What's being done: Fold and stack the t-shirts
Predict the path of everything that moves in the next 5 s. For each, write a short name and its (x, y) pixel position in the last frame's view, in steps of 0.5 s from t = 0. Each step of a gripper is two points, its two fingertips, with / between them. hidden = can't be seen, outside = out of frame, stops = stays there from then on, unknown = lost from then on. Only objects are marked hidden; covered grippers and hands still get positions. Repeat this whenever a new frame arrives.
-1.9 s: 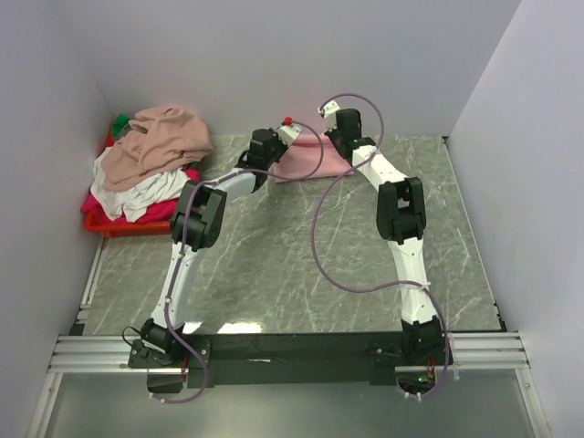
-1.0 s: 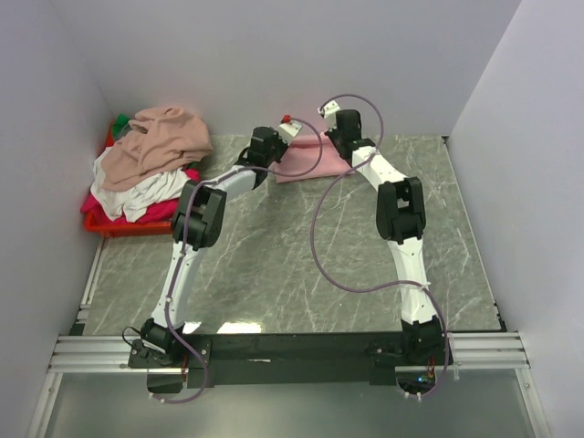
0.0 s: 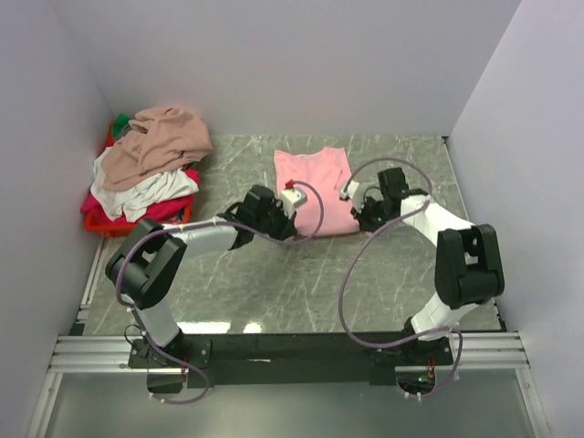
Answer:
pink t-shirt: (316, 193) (319, 227) (320, 228) (324, 218) (322, 208) (319, 204) (315, 200) (315, 200) (316, 202) (369, 197) (416, 189)
robot's left gripper: (296, 232)/(296, 232) (299, 271)/(299, 271) (298, 271)/(298, 271) (287, 221)/(287, 221) (286, 197)/(286, 197) (279, 195)/(279, 195) (258, 183)/(281, 186) (240, 175)/(265, 175) (234, 205)/(257, 205) (228, 216)/(251, 217) (228, 220)/(251, 221)
robot's right gripper: (362, 229)/(362, 229) (372, 266)/(372, 266) (373, 255)/(373, 255) (361, 211)/(361, 211) (353, 183)/(353, 183) (343, 177)/(343, 177) (336, 173)/(353, 161) (344, 184)/(361, 179) (343, 199)/(343, 199) (406, 196)/(406, 196) (440, 184)/(455, 180)

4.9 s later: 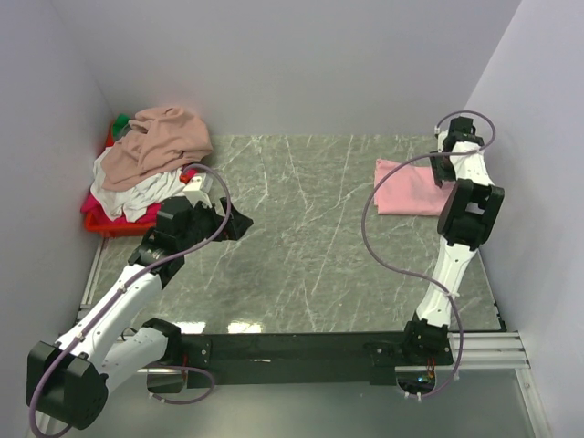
pink t-shirt: (416, 189) (416, 189) (416, 189) (416, 189) (416, 189) (416, 189) (416, 189) (421, 179) (422, 168) stops
robot's left gripper: (228, 220)/(251, 221) (225, 220)/(249, 222) (220, 221)/(245, 223) (220, 221)/(245, 224) (221, 222)/(246, 225) (218, 219)/(243, 223) (218, 219)/(244, 224) (221, 223)/(246, 228) (223, 225)/(248, 229) (223, 219)/(248, 224) (218, 213)/(243, 221)
robot's right gripper: (440, 187)/(455, 184) (407, 156)/(407, 156) (382, 166)/(382, 166) (375, 167)/(375, 167) (371, 169)/(374, 167) (398, 213)/(406, 197) (414, 219)/(418, 205) (425, 205)/(426, 199) (424, 188)/(425, 182) (421, 195)/(426, 180) (412, 193)/(418, 178)

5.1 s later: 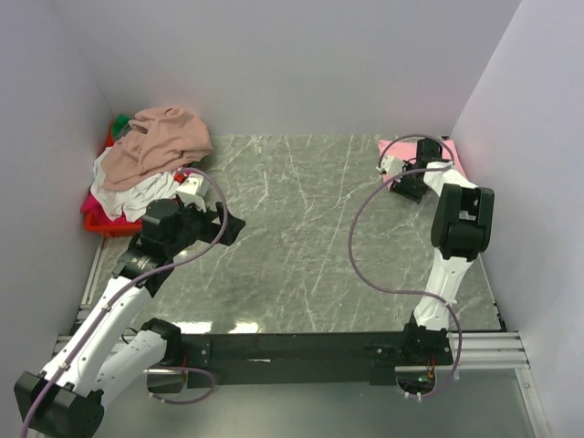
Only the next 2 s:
robot's right gripper: (412, 198)/(418, 184) (416, 193)/(422, 179) (419, 189)/(420, 187) (420, 200)/(421, 197) (411, 186)/(426, 168)

